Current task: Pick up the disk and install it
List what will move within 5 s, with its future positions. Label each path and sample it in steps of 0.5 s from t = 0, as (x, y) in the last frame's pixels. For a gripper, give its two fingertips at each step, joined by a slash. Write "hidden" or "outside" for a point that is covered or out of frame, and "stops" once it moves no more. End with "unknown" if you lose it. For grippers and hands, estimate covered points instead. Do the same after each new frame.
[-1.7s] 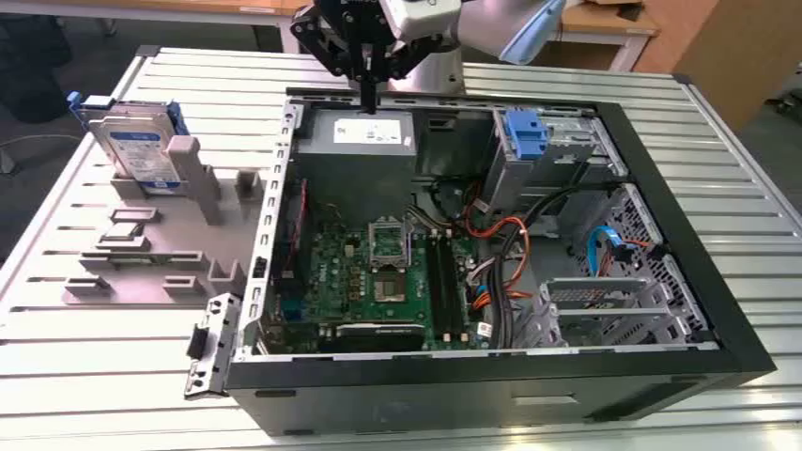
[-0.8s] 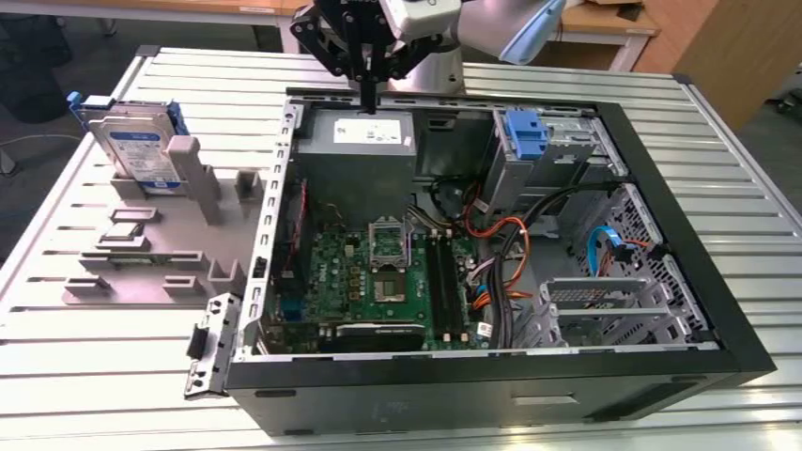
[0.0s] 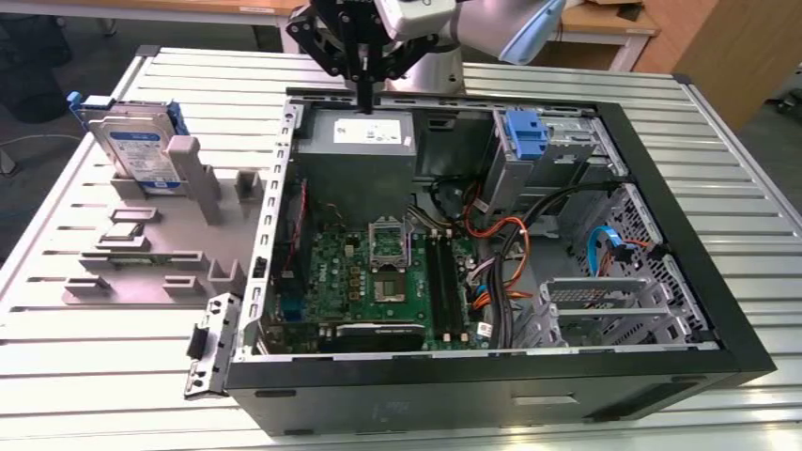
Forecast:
gripper: (369, 110)/(369, 110) (365, 110)/(365, 110) (365, 110)/(364, 110) (364, 110)/(364, 110) (364, 110)/(364, 110) (362, 110)/(362, 110) (355, 110)/(355, 110) (348, 110)/(348, 110) (342, 110)/(342, 110) (336, 110)/(335, 110) (328, 110)/(328, 110)

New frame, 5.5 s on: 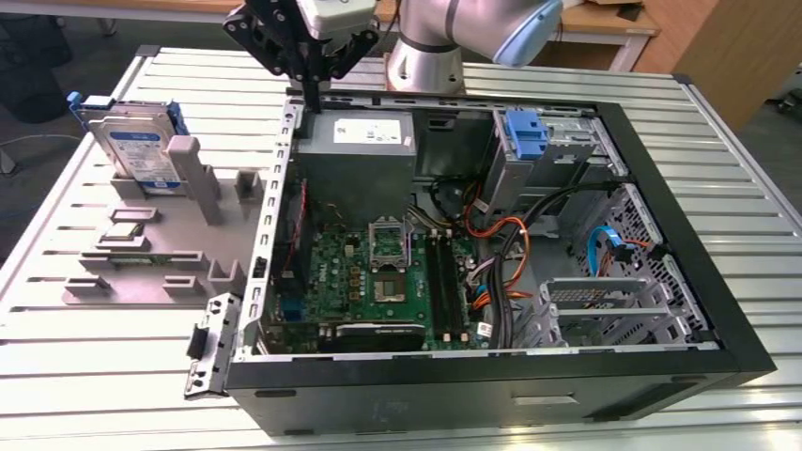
gripper: (319, 110)/(319, 110) (311, 110)/(311, 110) (300, 110)/(300, 110) (291, 110)/(291, 110) (283, 110)/(283, 110) (275, 110)/(275, 110) (267, 110)/(266, 110) (258, 110)/(258, 110) (251, 110)/(251, 110) (243, 110)/(243, 110) (237, 110)/(237, 110)

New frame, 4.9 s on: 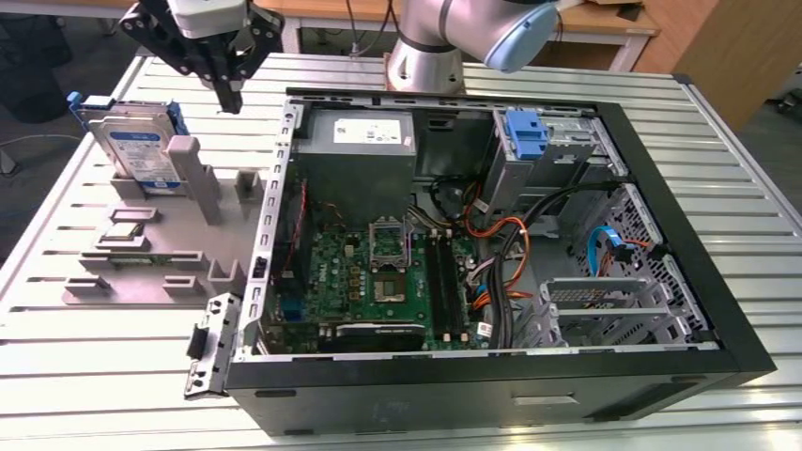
gripper: (238, 110)/(238, 110) (237, 110)/(237, 110) (237, 110)/(237, 110) (237, 106)/(237, 106) (237, 103)/(237, 103) (235, 100)/(235, 100) (227, 97)/(227, 97) (218, 95)/(218, 95) (211, 94)/(211, 94) stops

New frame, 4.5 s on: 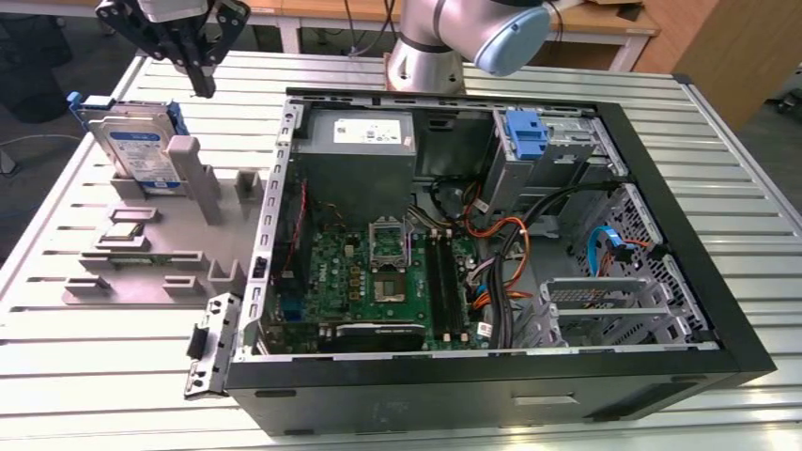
gripper: (211, 95)/(211, 95) (209, 96)/(209, 96) (203, 96)/(203, 96) (202, 96)/(202, 95) (197, 95)/(197, 95) (189, 94)/(189, 94) (180, 91)/(180, 91) (168, 89)/(168, 89) (156, 87)/(156, 87) (146, 86)/(146, 86) (137, 87)/(137, 87)

